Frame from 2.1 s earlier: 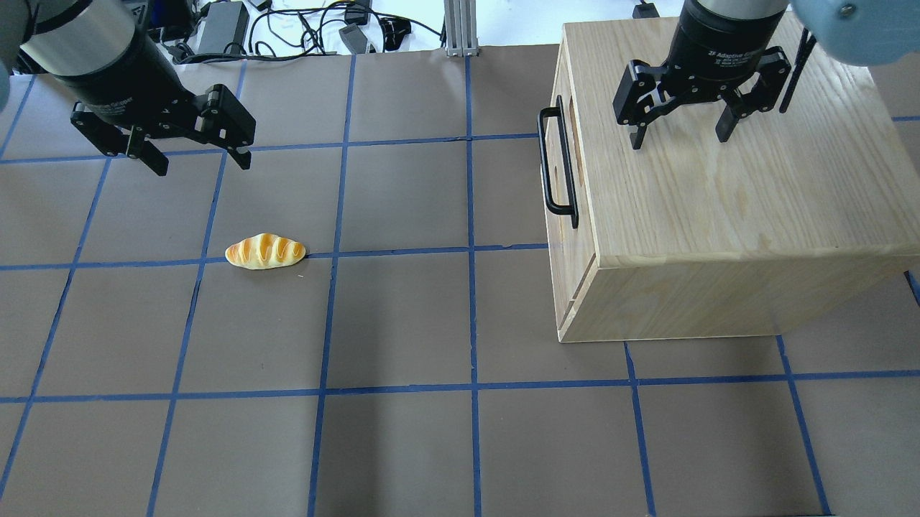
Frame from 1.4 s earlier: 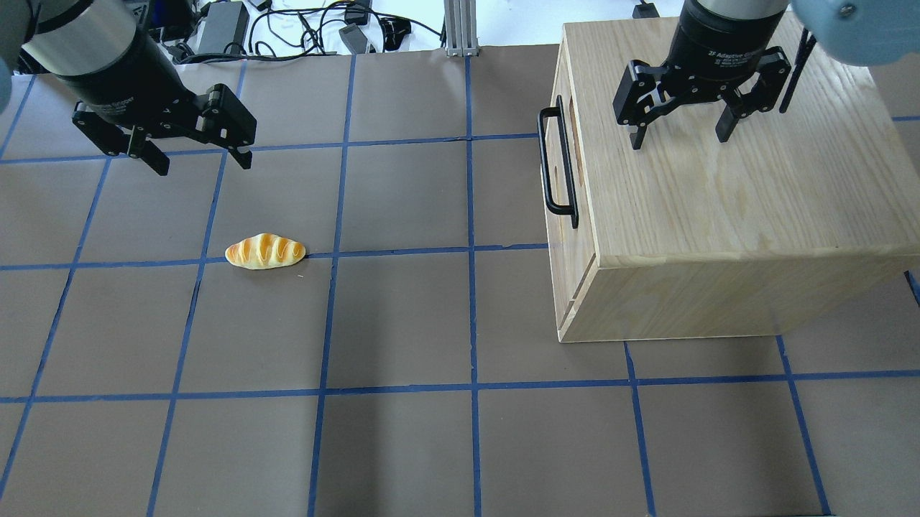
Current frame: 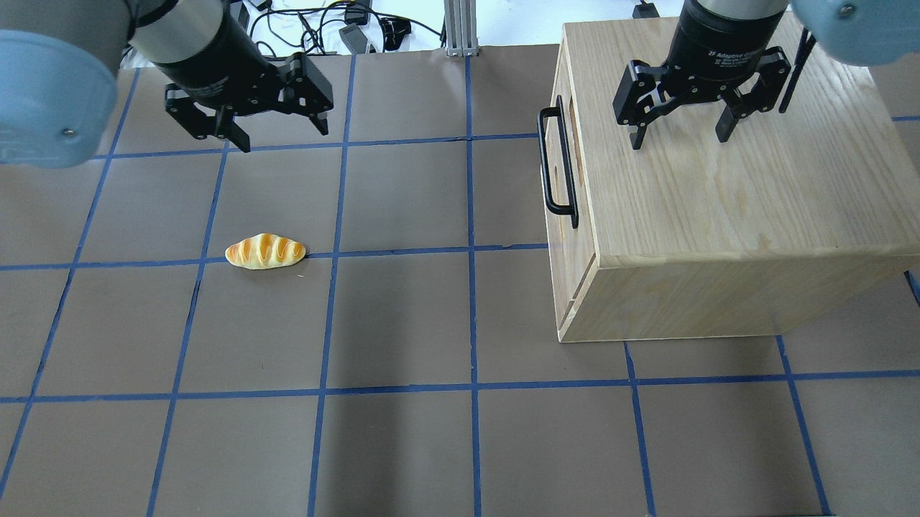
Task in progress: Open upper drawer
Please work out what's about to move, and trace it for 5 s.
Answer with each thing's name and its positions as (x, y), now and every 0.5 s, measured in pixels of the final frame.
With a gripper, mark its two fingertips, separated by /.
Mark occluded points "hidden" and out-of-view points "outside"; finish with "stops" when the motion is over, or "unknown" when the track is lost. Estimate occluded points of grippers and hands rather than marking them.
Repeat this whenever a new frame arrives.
robot's left gripper: (256, 145)/(327, 128) (357, 139)/(420, 111) (432, 147)/(490, 114) (464, 158)/(518, 120) (484, 174)/(537, 137) (492, 180)/(545, 142) (493, 182)/(547, 148) (491, 182)/(547, 152) (487, 179)/(546, 157) (482, 177)/(543, 165) (470, 171)/(529, 159)

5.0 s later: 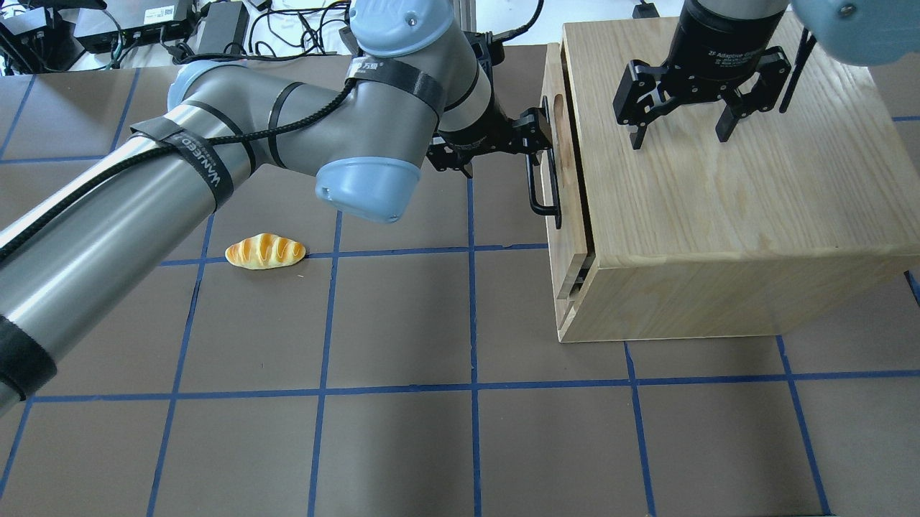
wooden upper drawer with black handle: (681, 167) (647, 168) (630, 168) (604, 169) (577, 170) (561, 171) (553, 171) stops
robot's left gripper: (472, 171)/(532, 159) (437, 169)/(495, 157) (418, 163)/(476, 150) (387, 161)/(444, 149) (360, 158)/(417, 147) (340, 153)/(396, 144) (329, 149)/(385, 142) (281, 128)/(341, 121) (197, 130)/(268, 127) (176, 132)/(251, 131) (173, 136)/(249, 135)

